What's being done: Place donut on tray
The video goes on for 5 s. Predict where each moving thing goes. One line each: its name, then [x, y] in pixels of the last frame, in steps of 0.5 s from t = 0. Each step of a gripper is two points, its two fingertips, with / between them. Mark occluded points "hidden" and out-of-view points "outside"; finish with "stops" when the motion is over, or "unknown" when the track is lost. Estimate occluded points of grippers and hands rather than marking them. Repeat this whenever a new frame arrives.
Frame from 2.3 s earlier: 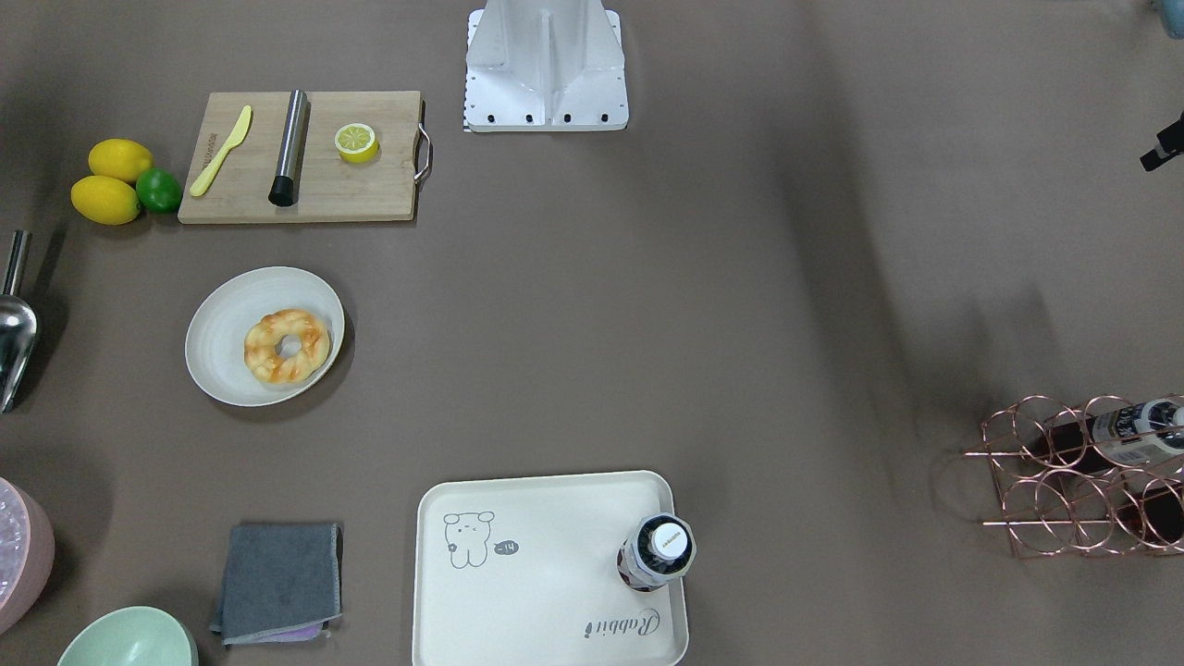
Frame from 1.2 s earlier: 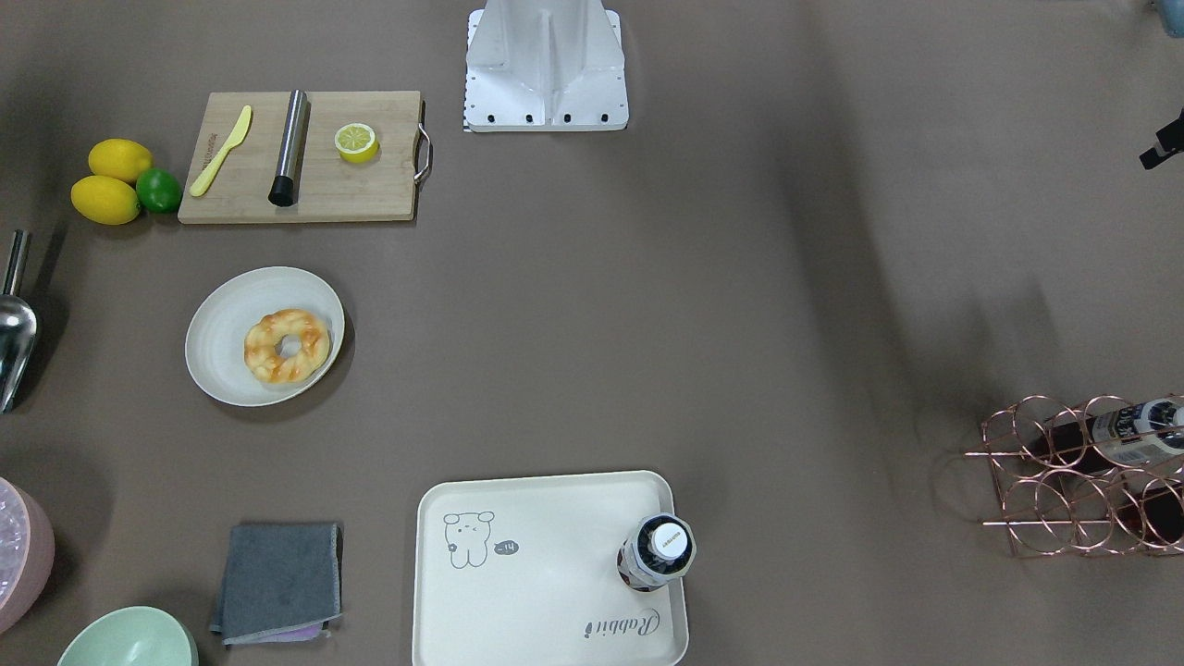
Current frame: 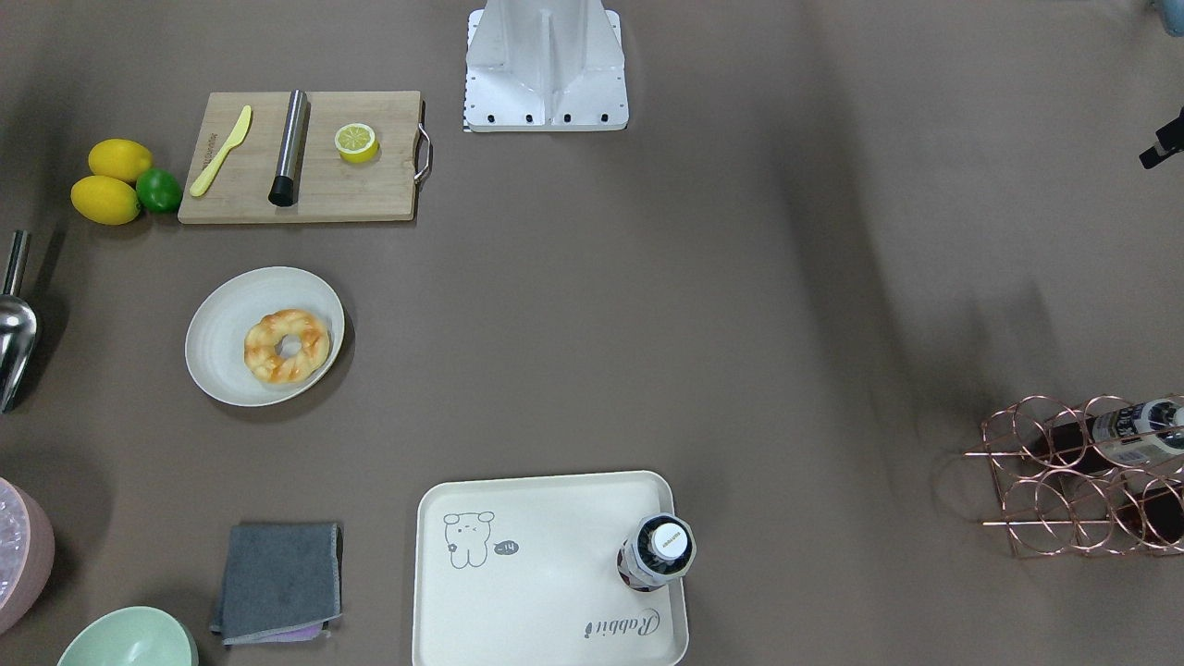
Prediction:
white round plate: [265, 337] [265, 337] [265, 337] [265, 337] [265, 337] [265, 337] [265, 337] [268, 339] [302, 358] [336, 377] [380, 407]
golden donut: [287, 348] [287, 348] [287, 348] [287, 348] [287, 348] [287, 348] [287, 348] [290, 350] [324, 374] [357, 397] [400, 431]
robot's right gripper: outside outside outside outside outside [139, 324]/[71, 323] [194, 348]/[141, 347] [213, 346]/[184, 344] [216, 333]/[214, 333] [230, 327]/[229, 327] [315, 392]/[313, 392]

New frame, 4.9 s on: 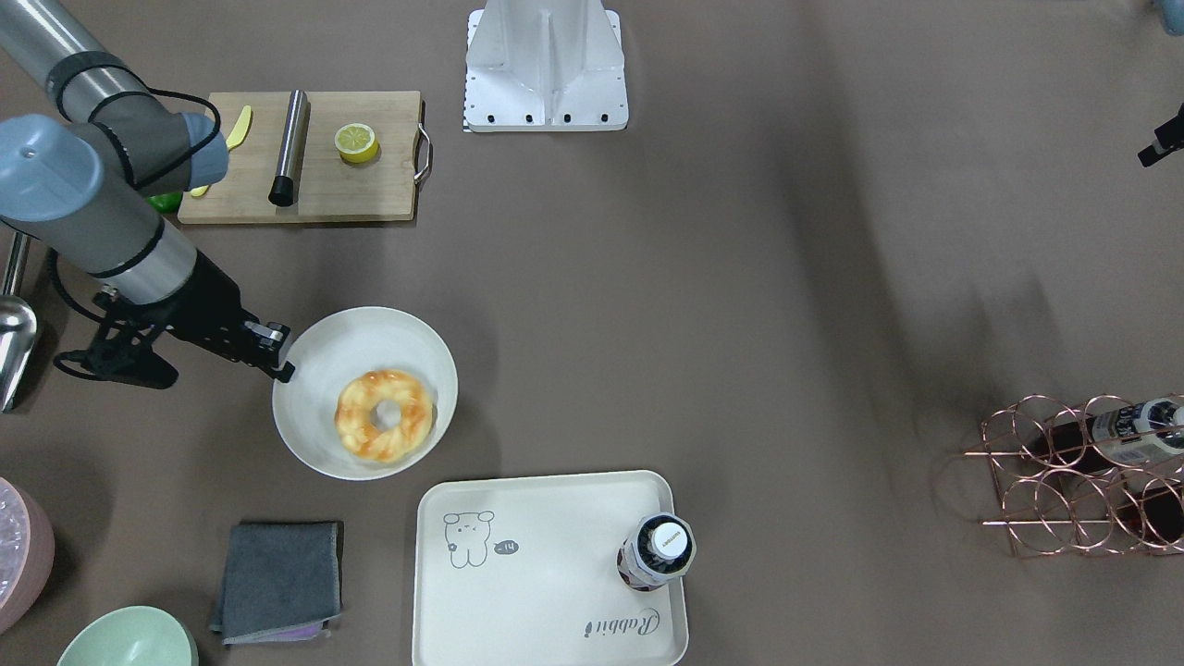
white round plate: [364, 392] [451, 473] [526, 544] [528, 561] [531, 577] stops
golden donut: [385, 416] [465, 499] [534, 572] [532, 589] [529, 605] stops
robot's right gripper: [288, 376]/[286, 375] [410, 451]/[408, 451] [454, 507]/[452, 506] [457, 537]/[454, 535] [443, 526]/[393, 508] [331, 473]/[263, 461] [97, 385]/[25, 385] outside outside outside outside

